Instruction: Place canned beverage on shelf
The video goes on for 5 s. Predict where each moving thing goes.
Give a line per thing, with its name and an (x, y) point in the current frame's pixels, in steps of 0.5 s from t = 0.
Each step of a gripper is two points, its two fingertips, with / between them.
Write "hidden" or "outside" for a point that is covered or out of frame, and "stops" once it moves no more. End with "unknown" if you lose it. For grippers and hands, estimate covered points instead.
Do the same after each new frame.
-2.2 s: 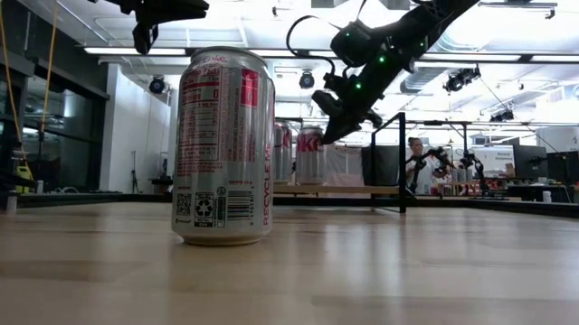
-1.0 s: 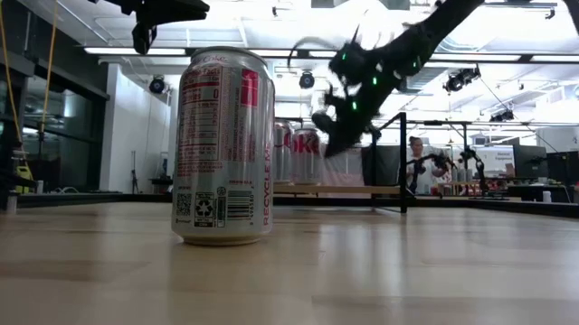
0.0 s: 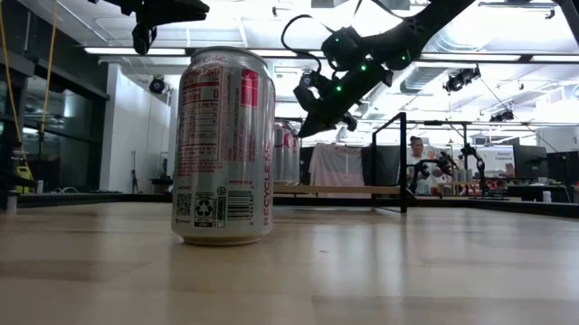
robot's left gripper: (207, 16)/(207, 16) (207, 16)/(207, 16) (207, 16)/(207, 16) (207, 16)/(207, 16) (207, 16)/(207, 16) (207, 16)/(207, 16) (204, 11)/(204, 10) outside outside outside outside
robot's right gripper: (299, 136)/(299, 136) (295, 132)/(295, 132) (301, 126)/(301, 126) (294, 151)/(294, 151) (290, 148)/(290, 148) (300, 142)/(300, 142) (303, 90)/(303, 90) (310, 5)/(310, 5) outside outside outside

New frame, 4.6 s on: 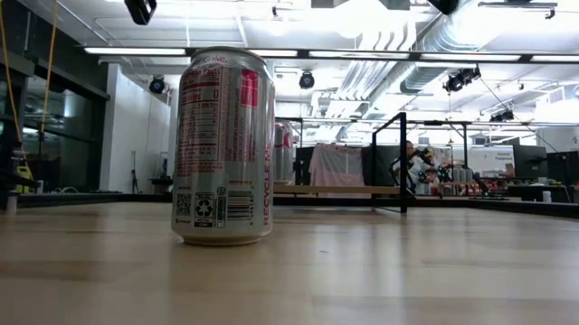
robot's right gripper: outside outside outside outside outside outside outside outside outside outside outside/(212, 14)

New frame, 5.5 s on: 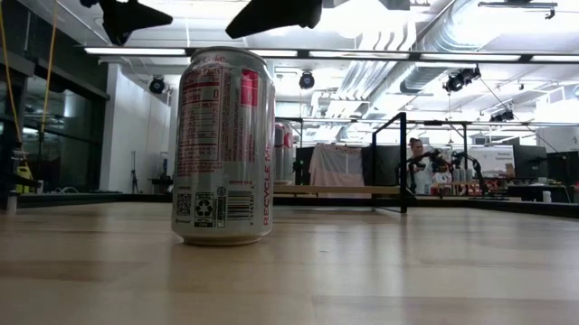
silver Diet Coke can: (223, 147) (223, 147) (223, 147) (223, 147) (225, 148) (225, 148) (257, 103) (309, 27) (377, 37) (418, 52) (419, 85)
robot's left gripper: (172, 20)/outside (180, 38)/(175, 4) (182, 48)/(180, 15) (183, 49)/(180, 16) (183, 49)/(180, 16) (183, 49)/(181, 16) (181, 48)/(179, 10) outside outside (149, 4)/outside (164, 21)/outside
robot's right gripper: outside/(228, 34) (192, 40)/(226, 87) (195, 84)/(228, 117) (192, 97)/(228, 127) (192, 98)/(230, 128) (197, 101)/(227, 125) (217, 80)/(241, 107) outside/(295, 14) (351, 13)/(355, 24) (386, 31)/(400, 42) (404, 52)/(423, 72)

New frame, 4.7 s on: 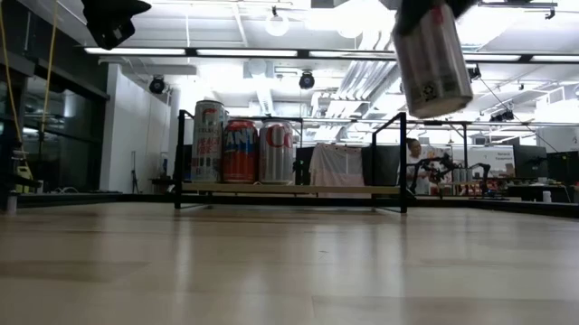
silver Diet Coke can: (432, 57) (413, 99) (354, 72) (327, 55) (330, 112) (328, 138) (322, 147) (318, 153) stops
robot's left gripper: (149, 8)/outside (177, 29)/outside (205, 18)/outside (216, 19)/outside (215, 27)/outside (214, 30)/(218, 3) stops
robot's right gripper: (400, 36)/(418, 50) (399, 67)/(413, 88) (343, 40)/(346, 65) (315, 17)/(329, 40) (313, 89)/(328, 94) (307, 135)/(322, 141) (305, 141)/(320, 145) (309, 146)/(325, 150) (308, 145)/(326, 151) (315, 146)/(333, 152) (338, 85)/(350, 98)

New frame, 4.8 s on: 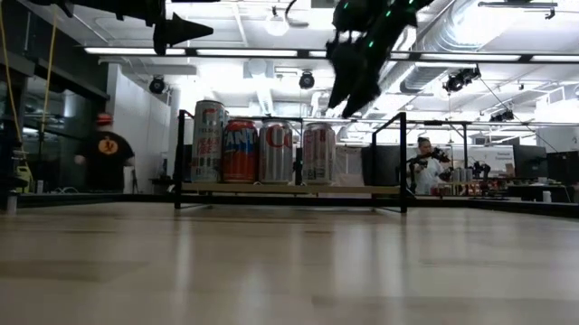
robot's right gripper: (328, 113)/(341, 122) (340, 10)/(349, 43) outside (317, 18)/(343, 54) (291, 99)/(329, 121) (305, 126)/(341, 143) (303, 128)/(338, 145) (308, 133)/(337, 146) (308, 138)/(334, 145) (316, 137)/(341, 143) (313, 140)/(336, 150)

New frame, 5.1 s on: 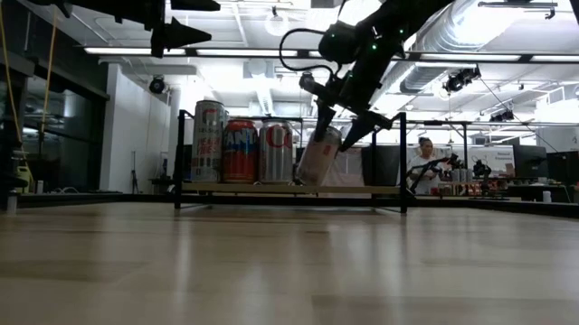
silver Diet Coke can: (319, 155) (321, 155) (323, 156) (324, 156) (320, 160) (317, 165) (313, 169) (316, 169) stops
robot's left gripper: (212, 37)/(217, 13) (212, 37)/(217, 13) (212, 37)/(217, 13) (214, 38)/(221, 11) (242, 67)/(254, 55) (262, 102)/(262, 102) (238, 38)/(238, 38) (208, 27)/(208, 27) (199, 6)/(199, 6) stops
robot's right gripper: (315, 141)/(338, 152) (319, 144)/(340, 153) (325, 147)/(342, 154) (326, 147)/(343, 154) (326, 147)/(343, 154) (325, 146)/(342, 153) (311, 111)/(327, 121) (305, 125)/(321, 134) (301, 122)/(322, 133) (305, 126)/(331, 138) (303, 162)/(332, 171)

